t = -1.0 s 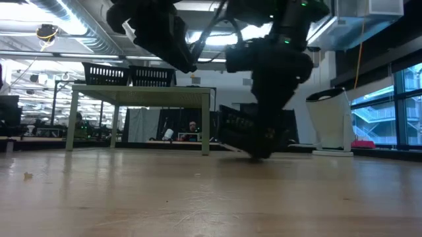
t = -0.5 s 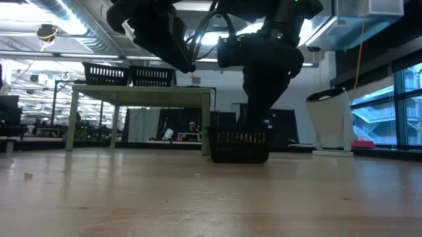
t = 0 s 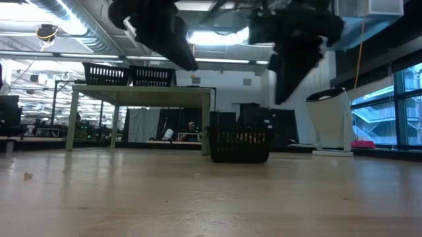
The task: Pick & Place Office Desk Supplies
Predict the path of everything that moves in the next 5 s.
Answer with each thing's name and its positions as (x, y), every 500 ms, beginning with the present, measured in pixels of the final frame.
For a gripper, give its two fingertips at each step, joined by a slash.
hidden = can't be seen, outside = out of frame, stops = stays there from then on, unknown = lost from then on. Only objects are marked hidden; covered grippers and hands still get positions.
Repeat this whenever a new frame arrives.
black slotted plastic basket: (240, 145) (240, 145) (240, 145) (241, 139) (250, 104) (236, 37) (212, 57) (197, 74) stops
robot's left gripper: (195, 71)/(190, 71) (224, 100)/(221, 104) (231, 133)/(230, 138) (230, 142)/(229, 142) (238, 98)/(238, 98) (226, 34)/(226, 34) (203, 49)/(203, 49) (189, 70)/(189, 70) (186, 72)/(186, 72) (189, 58)/(189, 57) (163, 27)/(162, 23)
robot's right gripper: (280, 100)/(275, 103) (320, 103)/(318, 106) (318, 116)/(317, 120) (310, 117)/(310, 121) (307, 116)/(308, 119) (301, 110)/(301, 113) (298, 107)/(298, 111) (296, 106)/(297, 109) (296, 105)/(296, 109) (295, 105)/(297, 109) (302, 104)/(301, 111)

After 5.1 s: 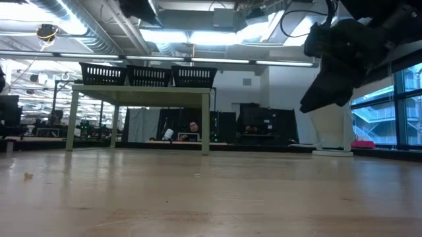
robot's left gripper: (157, 25)/(155, 20) (114, 23)/(113, 17) (97, 27)/(94, 20) (111, 46)/(107, 38) (116, 65)/(113, 58) (117, 66)/(114, 60) (117, 66)/(114, 60) (117, 66)/(114, 60) (117, 66)/(114, 60) (120, 71)/(119, 66) (119, 71)/(118, 67)
robot's right gripper: (302, 104)/(301, 111) (312, 126)/(311, 129) (310, 128)/(309, 133) (305, 105)/(301, 113) (319, 98)/(312, 108) (320, 91)/(312, 100) (320, 92)/(312, 100) (327, 43)/(317, 55) (329, 35)/(321, 48) (329, 32)/(323, 43) (333, 23)/(328, 34)

